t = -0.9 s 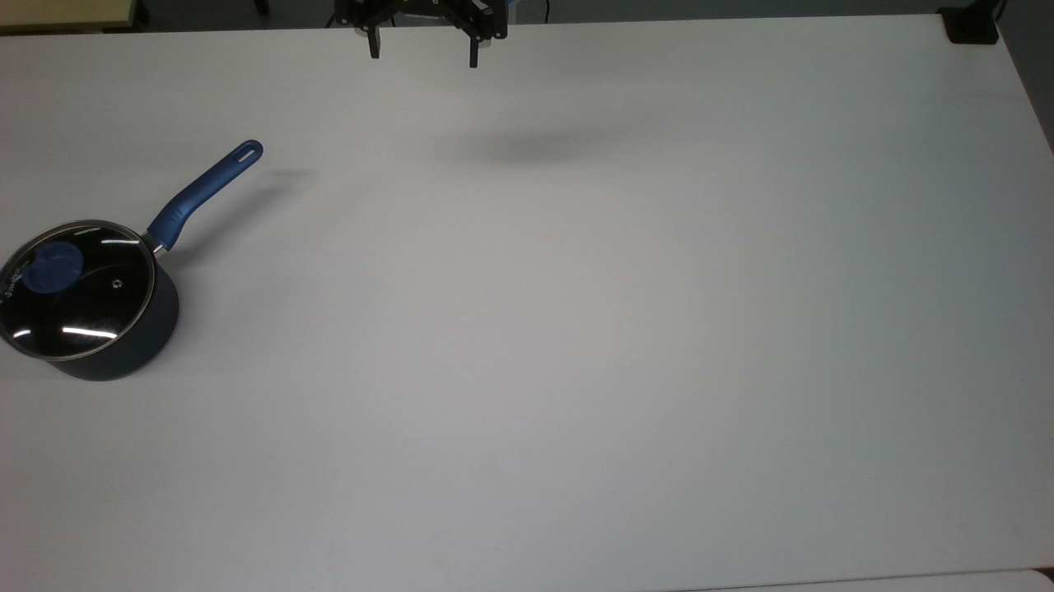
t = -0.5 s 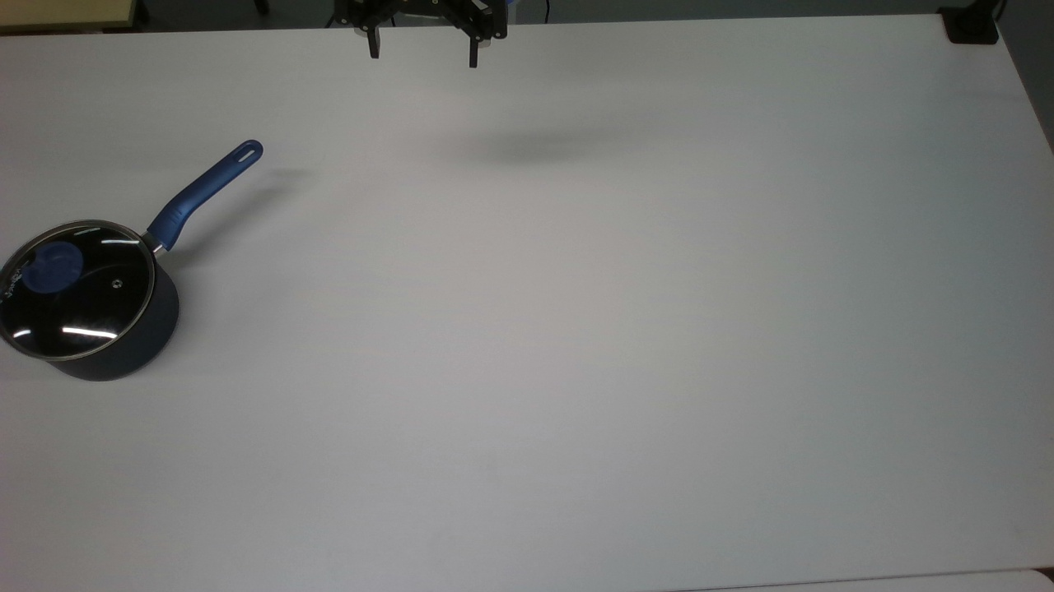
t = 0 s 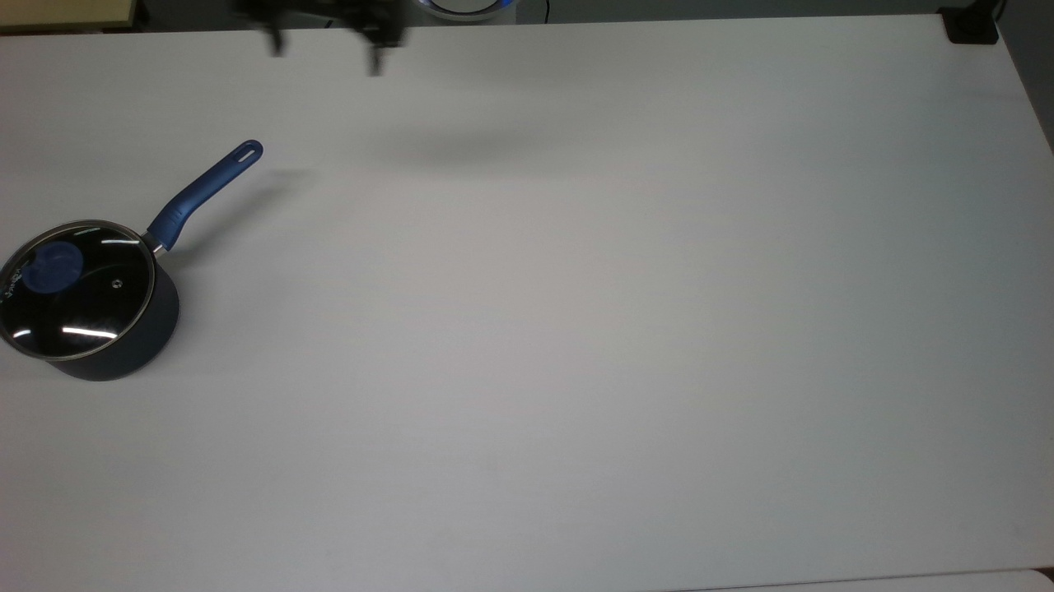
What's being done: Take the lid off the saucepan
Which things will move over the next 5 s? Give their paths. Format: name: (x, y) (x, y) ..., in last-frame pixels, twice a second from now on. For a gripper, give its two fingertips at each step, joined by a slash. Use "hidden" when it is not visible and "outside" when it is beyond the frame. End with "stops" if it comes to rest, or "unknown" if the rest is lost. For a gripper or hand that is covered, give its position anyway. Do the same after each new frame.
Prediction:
glass lid with blue knob: (74, 289) (74, 289) (74, 289) (74, 289) (74, 289) (71, 288) (118, 275) (258, 258) (412, 228) (461, 201) (495, 190)
gripper: (283, 54)/(372, 71) (50, 90)/(134, 118) (15, 207)/(93, 233) (11, 237)/(88, 263) (14, 254)/(84, 280) (27, 266)/(74, 283) (41, 260)/(90, 276) (224, 252)/(275, 260) (382, 222)/(430, 222) (439, 197)/(484, 192) (474, 181)/(520, 176)

